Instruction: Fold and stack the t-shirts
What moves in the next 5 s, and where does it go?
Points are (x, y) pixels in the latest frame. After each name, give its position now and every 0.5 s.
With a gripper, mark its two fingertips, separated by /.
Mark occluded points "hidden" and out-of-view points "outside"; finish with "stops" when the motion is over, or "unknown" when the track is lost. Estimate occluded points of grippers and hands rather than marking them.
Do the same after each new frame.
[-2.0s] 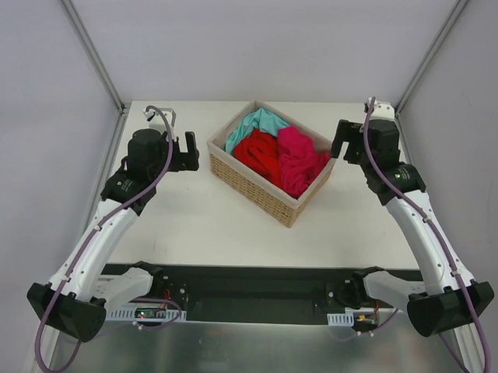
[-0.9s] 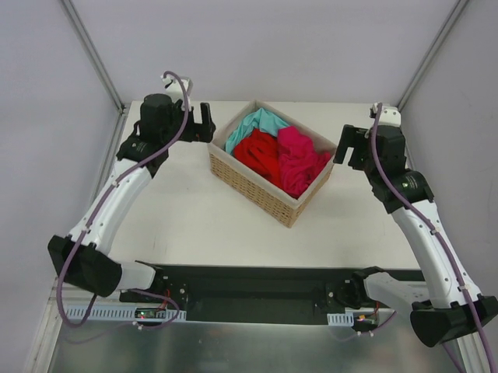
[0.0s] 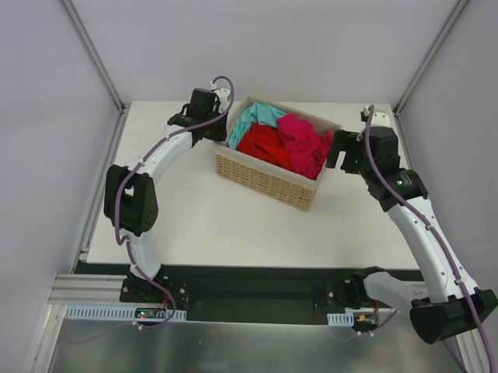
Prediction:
wicker basket of clothes: (275, 151) (240, 140) (199, 131) (167, 123) (177, 120) (166, 142) (156, 152) (156, 152) (156, 152) (154, 151) (136, 138)
magenta t-shirt: (304, 145) (263, 126) (215, 110) (177, 97) (189, 96) (173, 114) (166, 122) (166, 122) (166, 122) (161, 121) (135, 111)
robot's left gripper: (222, 135)/(222, 135) (164, 144)/(165, 143) (122, 153)/(123, 152) (120, 140)/(121, 140) (129, 130)/(130, 130) (137, 174)/(138, 173) (135, 163)/(159, 141) (186, 106)/(213, 113) (189, 123)/(211, 131) (199, 144)/(206, 147) (178, 124)/(186, 124)
robot's right gripper: (329, 154)/(358, 157) (323, 157)/(352, 159) (321, 158)/(349, 160) (312, 161)/(339, 162) (303, 164)/(330, 164) (301, 168)/(327, 167) (300, 172)/(327, 170) (298, 173)/(325, 171) (303, 173)/(331, 171) (303, 174)/(331, 173) (299, 177)/(327, 175)

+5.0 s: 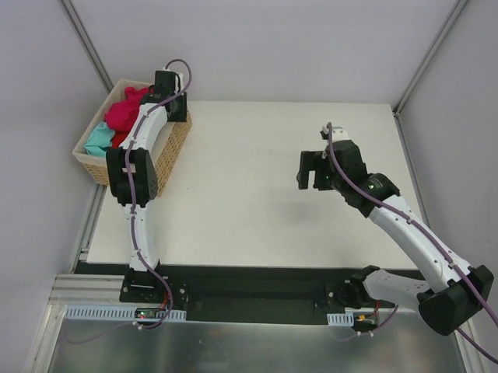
magenta t-shirt: (132, 110) (131, 105) (131, 105) (131, 105) (132, 103) (137, 97) (202, 107) (289, 193) (288, 198) stops
robot's left gripper: (174, 119)/(183, 119) (169, 108)/(177, 107) (147, 87)/(175, 85) (125, 91)/(152, 88) (135, 101)/(136, 101) (135, 93)/(136, 93) (232, 62)/(232, 63) (252, 167)/(253, 168) (235, 130)/(262, 137) (150, 152)/(182, 147) (142, 178)/(172, 170)
robot's right gripper: (299, 177)/(326, 175) (293, 179)/(320, 177) (290, 179)/(317, 176) (294, 177)/(322, 173) (290, 184)/(317, 181) (286, 185)/(313, 181) (292, 189)/(320, 185) (301, 192)/(329, 188) (303, 194)/(331, 190) (297, 196)/(325, 192) (297, 196)/(324, 192)

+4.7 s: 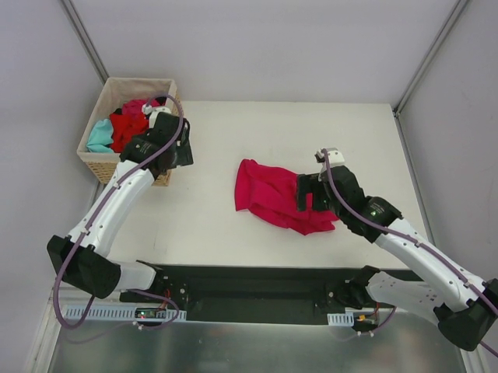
wicker basket of clothes: (132, 131) (132, 131) (129, 128) (127, 122) stops
robot's left gripper: (148, 163)/(179, 158) (138, 186)/(166, 176) (135, 174)/(160, 164) (127, 155)/(151, 145) (135, 145)/(160, 133) (216, 170)/(244, 171) (281, 186)/(307, 195) (300, 206)/(324, 218) (294, 213)/(316, 227) (298, 212)/(315, 224) (303, 212)/(303, 212)
robot's right gripper: (296, 196)/(323, 192) (297, 196)/(324, 192) (297, 199)/(324, 194) (296, 201)/(323, 196) (298, 197)/(326, 192) (319, 182)/(349, 182) (340, 189)/(368, 197) (345, 193)/(372, 204) stops

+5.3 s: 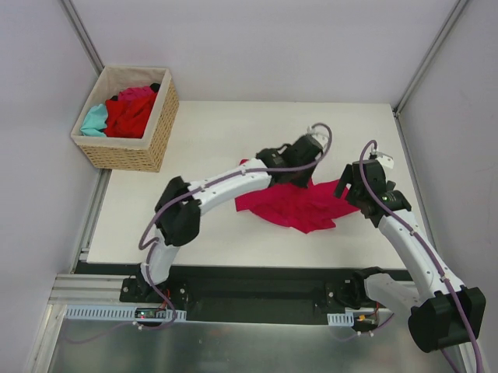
magenta t-shirt: (291, 197) (291, 177) (283, 182) (283, 183) (277, 188) (265, 196) (258, 196) stops
robot's left gripper: (305, 179)/(305, 179) (256, 88)/(256, 88) (260, 101)/(261, 101) (258, 99)/(258, 99) (247, 100)/(247, 100) (168, 165)/(193, 162) (231, 184)/(262, 192) (232, 226)/(257, 238) (254, 235)/(276, 249) (264, 237)/(271, 241) (256, 235)/(256, 235)
robot's right gripper: (342, 191)/(368, 202) (336, 192)/(362, 202) (323, 192)/(349, 199) (281, 223)/(307, 217) (258, 248)/(283, 234) (290, 220)/(318, 213) (300, 218)/(328, 212) (308, 213)/(336, 211) stops

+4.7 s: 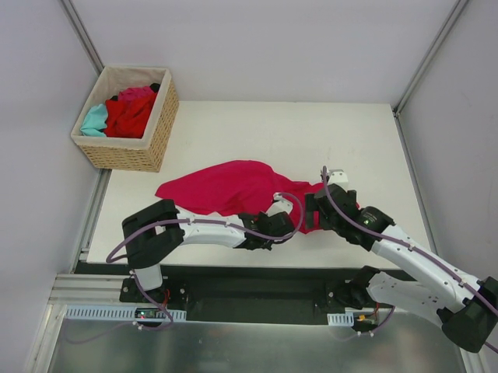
magenta t-shirt: (258, 196) (258, 194) (251, 194) (238, 197) (225, 209) (224, 211) (224, 211) (224, 210) (226, 200) (247, 185) (265, 209)
robot's left gripper: (263, 236)/(264, 236) (254, 225)/(254, 225) (238, 197)/(239, 197) (169, 159)/(169, 159) (175, 169)/(176, 169) (174, 172)/(175, 172) (172, 172)/(172, 172) (168, 171)/(169, 171) (164, 161)/(165, 161) (134, 125)/(135, 125) (123, 162)/(124, 163)
robot's right gripper: (309, 217)/(338, 214) (309, 220)/(337, 219) (308, 211)/(335, 212) (302, 205)/(328, 206) (301, 198)/(327, 200) (287, 191)/(309, 193) (296, 188)/(311, 190) (299, 187)/(301, 187) (303, 177)/(303, 177) (382, 107)/(382, 107) (421, 144)/(421, 144)

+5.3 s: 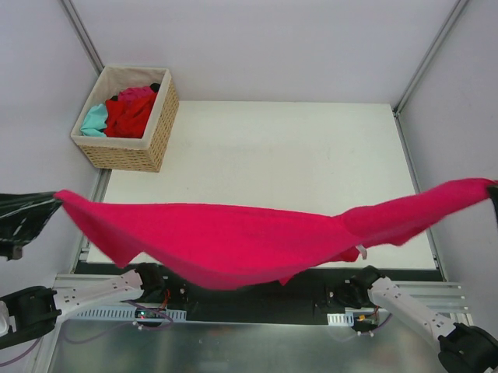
magenta t-shirt: (262, 235) (260, 248) (260, 252) (258, 237) (255, 211) (253, 197) (251, 184) (251, 184) (251, 184) (253, 185) (262, 189)
robot's left gripper: (59, 192)/(59, 193) (32, 202)/(32, 203) (171, 157)/(171, 157) (167, 159)/(167, 159) (169, 124)/(169, 124) (184, 104)/(185, 104) (162, 96)/(185, 86) (177, 119)/(205, 110) (171, 163)/(199, 155) (169, 166)/(197, 157) (170, 168)/(197, 159)
robot's right gripper: (494, 177)/(494, 177) outside (357, 125)/(357, 125) (334, 141)/(334, 141) (331, 104)/(331, 104) (319, 111)/(319, 111) (309, 102)/(331, 107) (290, 164)/(315, 163) (289, 193)/(312, 196) (292, 207)/(315, 211) (316, 205)/(339, 215)

